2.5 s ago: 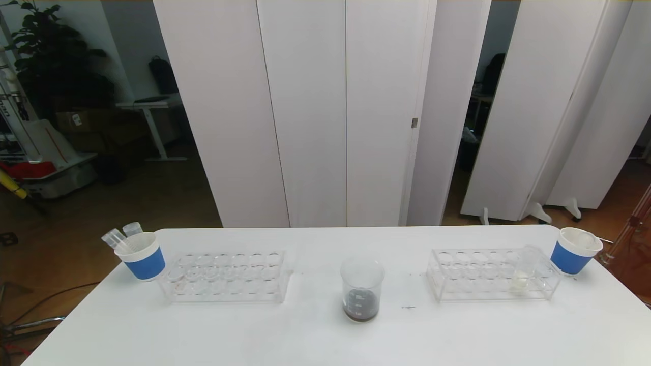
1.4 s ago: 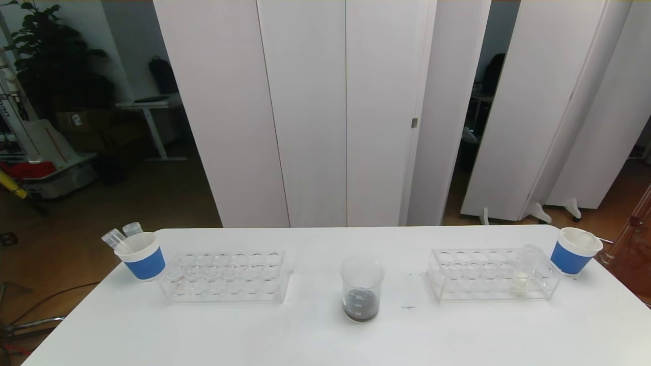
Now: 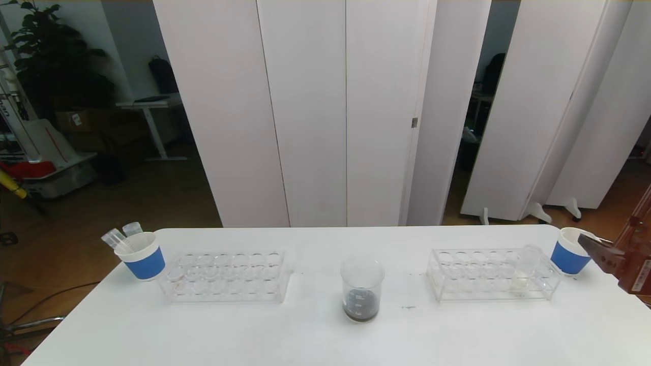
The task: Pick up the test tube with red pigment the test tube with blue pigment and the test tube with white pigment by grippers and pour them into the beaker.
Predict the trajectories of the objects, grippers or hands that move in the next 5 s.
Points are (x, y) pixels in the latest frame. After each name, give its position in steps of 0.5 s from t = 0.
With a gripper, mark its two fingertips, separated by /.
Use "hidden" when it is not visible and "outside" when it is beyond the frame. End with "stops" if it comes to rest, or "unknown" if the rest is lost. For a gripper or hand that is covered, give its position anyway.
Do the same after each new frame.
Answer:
clear test tube for white pigment: (525, 270) (525, 270) (525, 270) (525, 270) (525, 270) (525, 270) (525, 270) (525, 270) (527, 266) (533, 258) (541, 245)
black robot gripper: (579, 237)/(604, 242) (558, 254)/(588, 257) (539, 266)/(572, 266) (522, 262)/(558, 261) (508, 258)/(546, 257) (501, 255)/(541, 255) (501, 256)/(535, 255) (511, 253)/(526, 253) (514, 250)/(528, 250) (519, 242)/(533, 243) (529, 230)/(542, 231)

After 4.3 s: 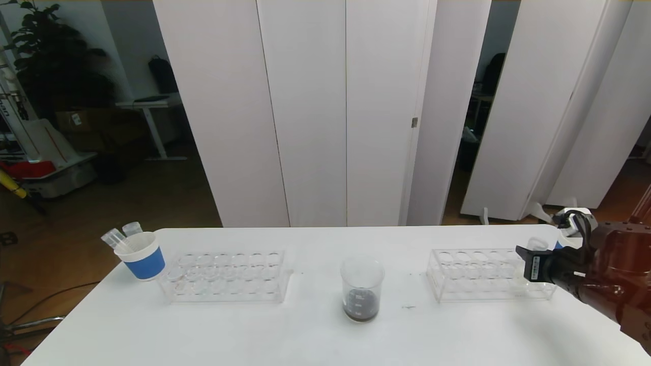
clear test tube for white pigment: (529, 263) (537, 253) (547, 236) (542, 197) (504, 192) (464, 190) (424, 188) (406, 196) (391, 202) (386, 205) (379, 208)
black robot gripper: (516, 247)/(530, 247) (523, 237)/(537, 238) (536, 222)/(549, 223) (528, 184)/(541, 184) (490, 181)/(502, 180) (449, 182)/(461, 180) (409, 182)/(420, 179) (390, 193)/(403, 183) (374, 204)/(386, 188) (369, 211)/(377, 192) (362, 216)/(368, 196)

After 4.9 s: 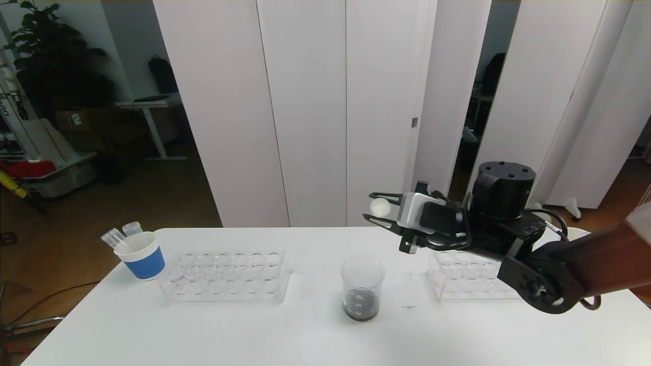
clear test tube for white pigment: (380, 207) (376, 209) (371, 210) (369, 208) (369, 207) (369, 206) (370, 206) (371, 203) (370, 199) stops
black robot gripper: (363, 216)/(369, 195) (360, 217)/(364, 197) (356, 218)/(359, 199) (354, 217)/(356, 198) (355, 216)/(357, 198) (355, 216)/(356, 199) (356, 216)/(357, 199) (357, 213)/(357, 197) stops

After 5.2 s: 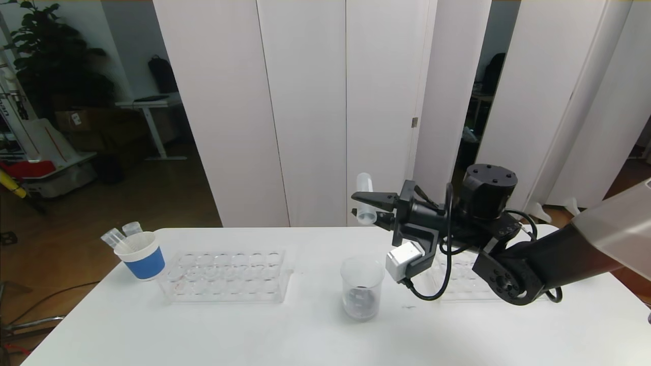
clear test tube for white pigment: (365, 199) (387, 193) (409, 187) (424, 171) (433, 179) (443, 198) (475, 195) (574, 169) (640, 178) (648, 193) (627, 208)
black robot gripper: (352, 211)/(352, 196) (373, 201)/(375, 184) (395, 191)/(398, 171) (409, 175)/(418, 156) (415, 175)/(429, 167) (428, 188)/(442, 185) (460, 182)/(473, 181) (560, 155)/(573, 156) outside outside outside

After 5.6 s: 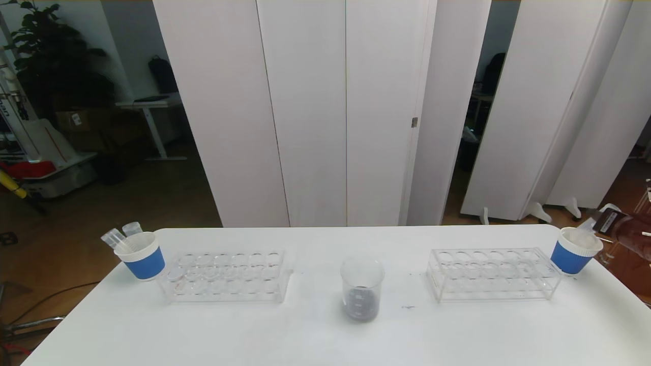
clear test tube for white pigment: (590, 227) (586, 233) (588, 238) (591, 241) (596, 239) stops
black robot gripper: (592, 212)/(603, 215) (589, 219)/(601, 221) (580, 214)/(602, 218) (575, 205)/(606, 211) (584, 184)/(614, 191) (607, 148)/(635, 156) outside outside outside outside outside

